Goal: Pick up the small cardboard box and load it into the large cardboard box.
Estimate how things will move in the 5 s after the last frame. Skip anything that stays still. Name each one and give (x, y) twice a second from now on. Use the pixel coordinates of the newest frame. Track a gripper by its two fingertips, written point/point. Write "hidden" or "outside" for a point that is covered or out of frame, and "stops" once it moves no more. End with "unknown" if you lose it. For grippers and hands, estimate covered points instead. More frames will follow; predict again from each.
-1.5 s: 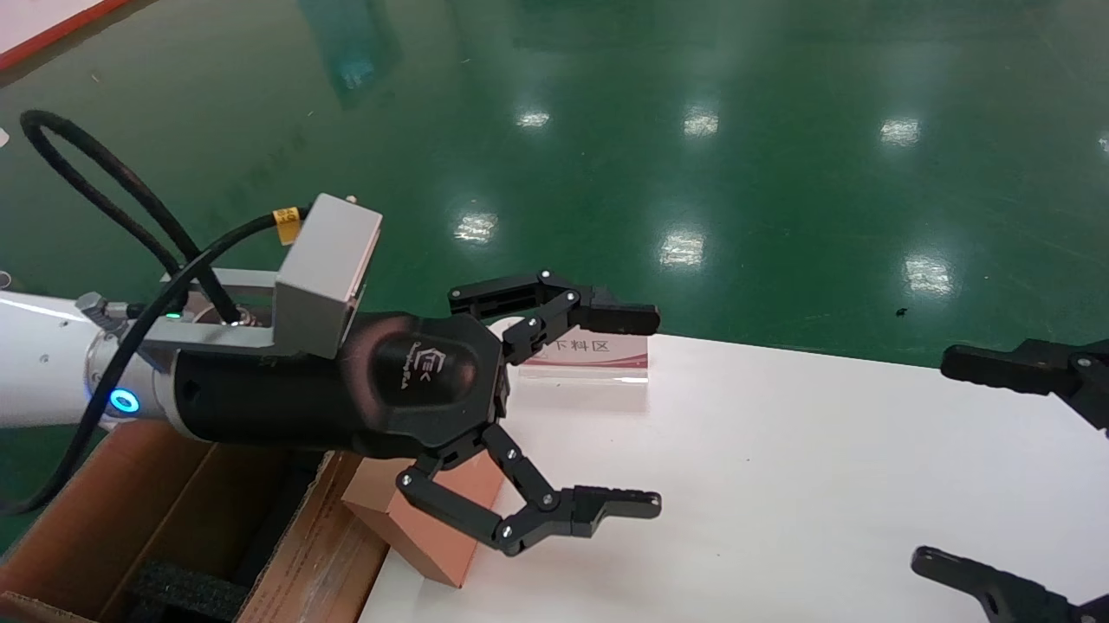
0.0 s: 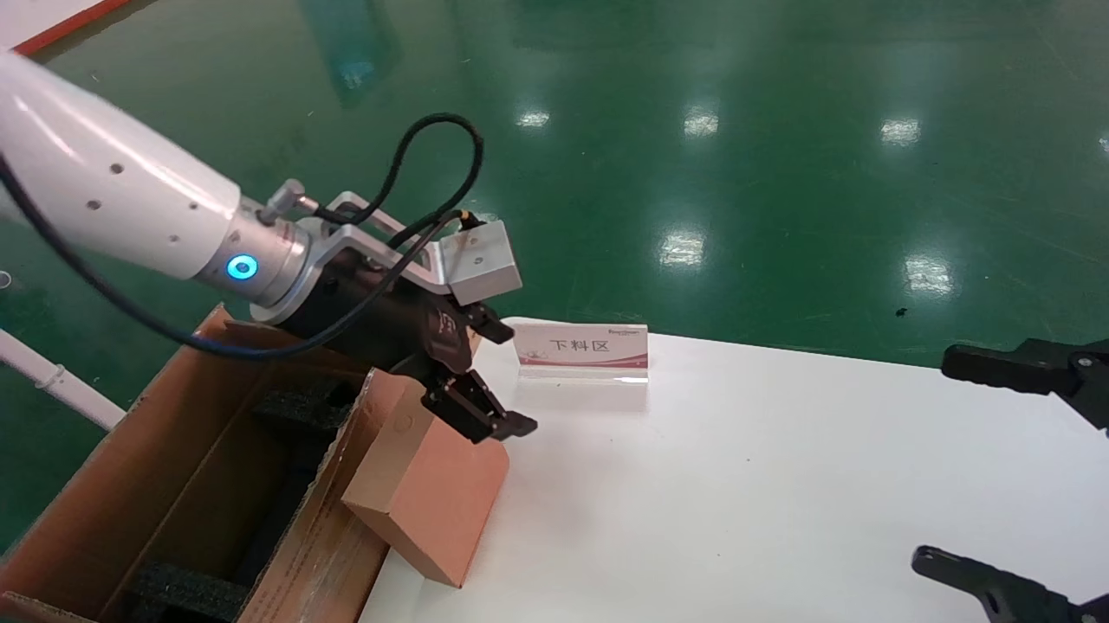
small cardboard box: (432, 469) (432, 469) (432, 469) (432, 469) (432, 469) (431, 469) (427, 469) (419, 468) (415, 466) (414, 463) (413, 449)
robot's left gripper: (529, 431)/(520, 356) (475, 414)/(453, 349) (449, 445)/(423, 381) (440, 471)/(411, 408) (439, 483)/(406, 421) (440, 483)/(406, 422) (424, 487)/(390, 431) (420, 478)/(387, 424) (420, 478)/(388, 426) (418, 475)/(392, 434) (416, 460)/(402, 439)
robot's right gripper: (925, 568)/(944, 359) (925, 568)/(944, 359) (925, 568)/(944, 359) (925, 568)/(944, 359) (925, 568)/(944, 359) (925, 567)/(944, 358) (925, 567)/(944, 358) (925, 567)/(945, 358) (925, 566)/(944, 358) (912, 546)/(931, 368) (892, 499)/(904, 395)

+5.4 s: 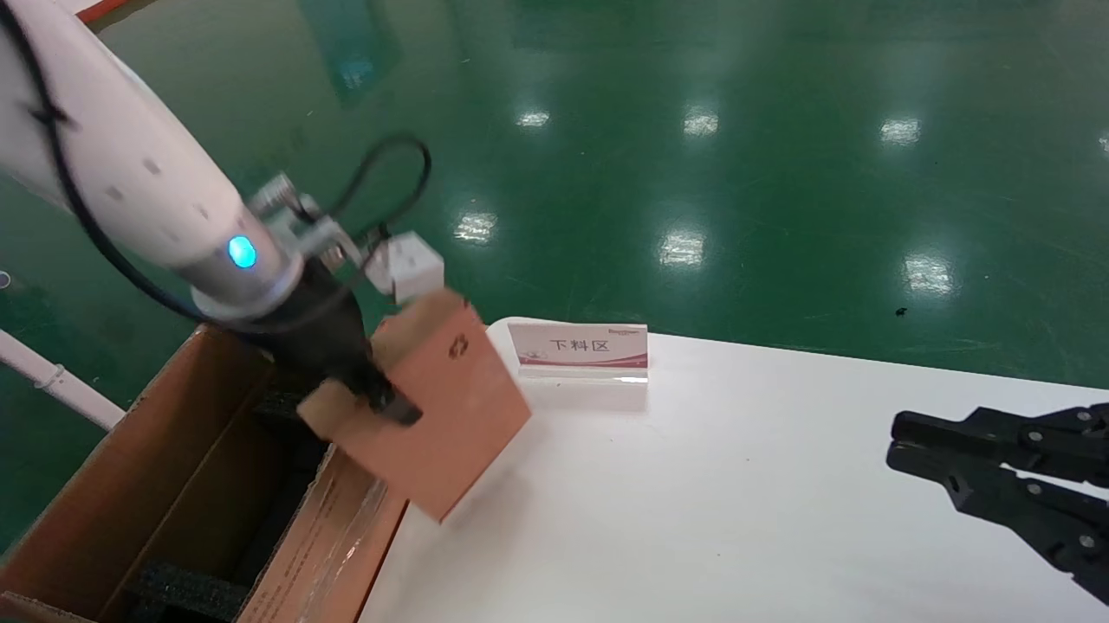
small cardboard box: (418, 403) (325, 258) (168, 310) (120, 419) (138, 457) (149, 462) (150, 456) (155, 451) stops
robot's left gripper: (417, 396)/(405, 379) (328, 281)/(315, 263) (172, 332)/(157, 314) (131, 432)/(114, 418) (159, 467)/(143, 455) (151, 465)/(134, 454) (156, 458)/(139, 447) (165, 453)/(149, 443) (172, 445)/(156, 435) stops
robot's right gripper: (886, 463)/(891, 421) (886, 447)/(887, 436) (886, 447)/(887, 436) (886, 462)/(891, 422) (895, 510)/(910, 387) (917, 554)/(936, 364) (925, 567)/(944, 358) stops

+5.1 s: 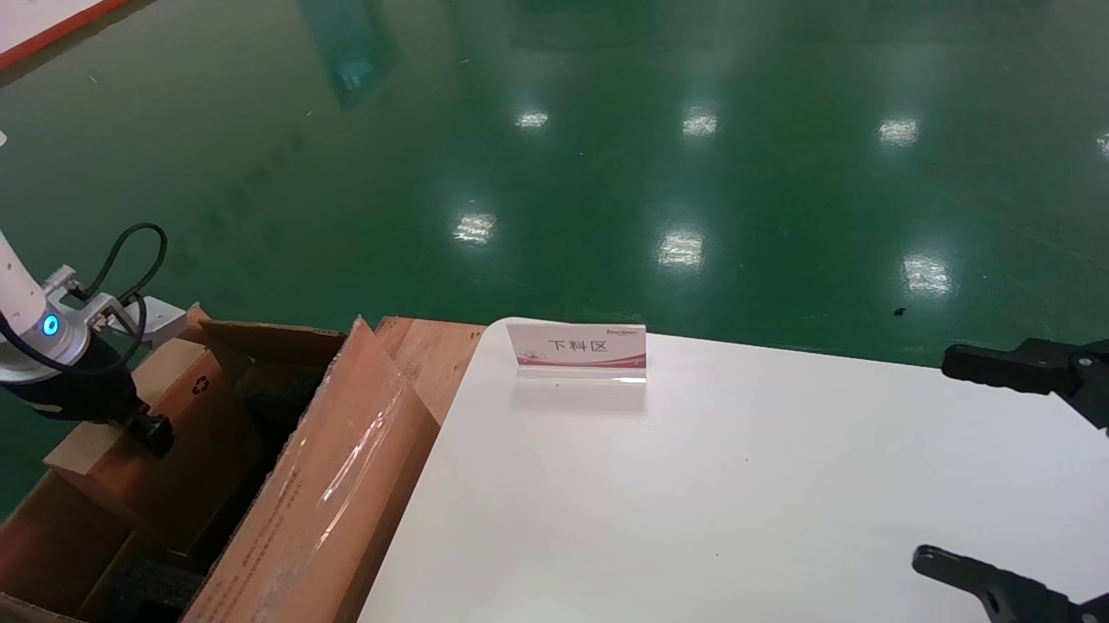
small cardboard box: (159, 447) (158, 459) (151, 466) (170, 472) (241, 514) stops
robot's left gripper: (172, 443)/(156, 435) (173, 458)/(157, 450) (170, 467)/(154, 459) (173, 468)/(150, 457) (197, 456)/(157, 434) (265, 409)/(225, 372) (313, 380)/(277, 330) (374, 379)/(349, 317) (479, 408)/(468, 329) (585, 461)/(585, 355) (649, 505)/(654, 359)

